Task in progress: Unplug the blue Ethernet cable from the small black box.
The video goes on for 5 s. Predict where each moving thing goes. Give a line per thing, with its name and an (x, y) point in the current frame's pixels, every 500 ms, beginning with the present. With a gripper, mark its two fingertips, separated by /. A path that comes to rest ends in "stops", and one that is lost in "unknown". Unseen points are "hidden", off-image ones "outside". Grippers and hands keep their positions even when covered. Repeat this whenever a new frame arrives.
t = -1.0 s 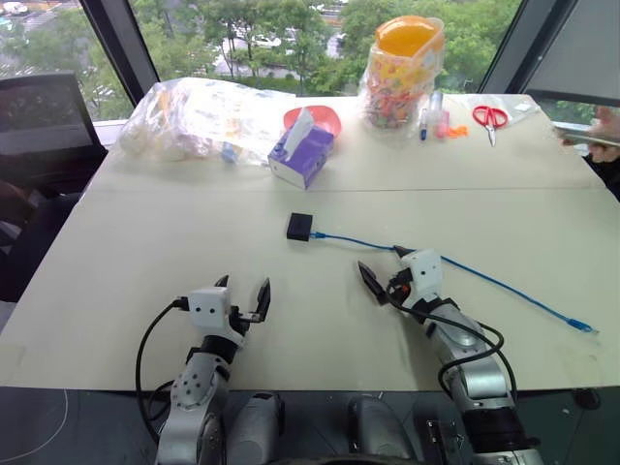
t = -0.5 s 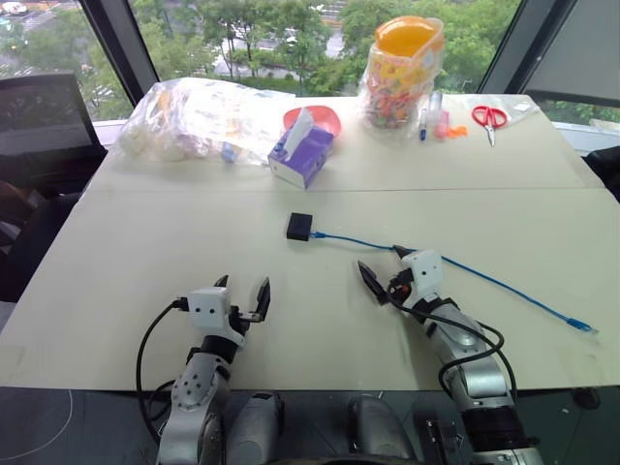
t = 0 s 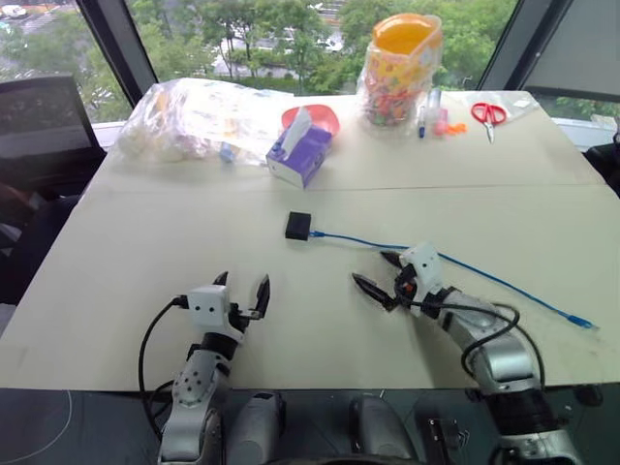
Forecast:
small black box: (298, 226) (295, 225) (289, 224) (281, 225) (281, 225) (281, 225) (282, 216) (303, 207) (300, 218) (294, 216) (291, 218)
blue Ethernet cable: (456, 263) (455, 260) (449, 256) (442, 253) (442, 253) (442, 253) (438, 251) (458, 242) (455, 242) (447, 243) (443, 243)
left gripper: (228, 271)/(267, 274) (223, 269)/(264, 270) (216, 268)/(257, 267) (207, 271)/(250, 269) (207, 271)/(250, 269) (207, 272)/(250, 269) (225, 274)/(264, 277) (225, 232)/(258, 246) (246, 203)/(275, 222) (273, 208)/(298, 234) (285, 214)/(301, 233)
right gripper: (352, 273)/(380, 252) (333, 260)/(349, 230) (321, 249)/(326, 213) (312, 249)/(317, 214) (296, 256)/(301, 219) (296, 244)/(299, 230) (296, 228)/(298, 222) (314, 223)/(315, 218) (316, 224)/(316, 217) (312, 223)/(311, 213) (310, 226)/(309, 215)

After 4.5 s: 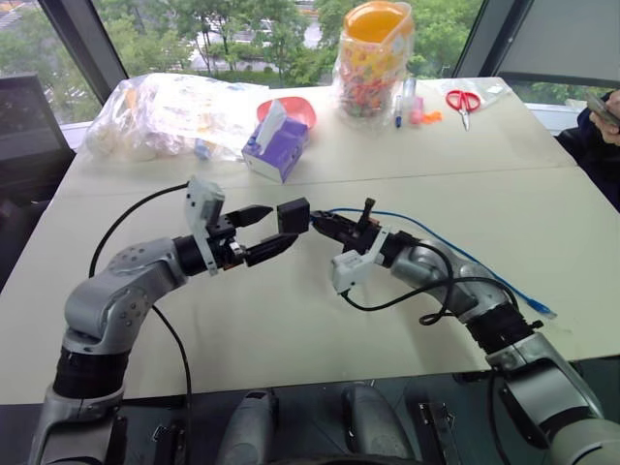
small black box: (294, 216) (291, 218) (289, 220) (283, 239) (282, 242) (281, 235) (282, 235) (279, 238) (271, 241) (282, 221) (297, 229)
blue Ethernet cable: (447, 243) (443, 243) (440, 243) (435, 254) (439, 252) (441, 251) (443, 252) (447, 254) (469, 255) (494, 249) (501, 260)
left gripper: (273, 208)/(298, 234) (285, 214)/(301, 233) (297, 220)/(305, 232) (294, 238)/(299, 251) (293, 242)/(297, 256) (293, 235)/(298, 248) (294, 235)/(298, 249) (291, 238)/(296, 251) (281, 241)/(286, 253) (286, 220)/(294, 230) (294, 224)/(307, 236)
right gripper: (312, 223)/(311, 213) (310, 226)/(309, 215) (308, 230)/(307, 217) (316, 263)/(314, 225) (319, 277)/(310, 229) (312, 272)/(302, 233) (304, 258)/(305, 236) (309, 249)/(312, 239) (332, 240)/(335, 232) (351, 215)/(355, 209) (360, 207)/(369, 200)

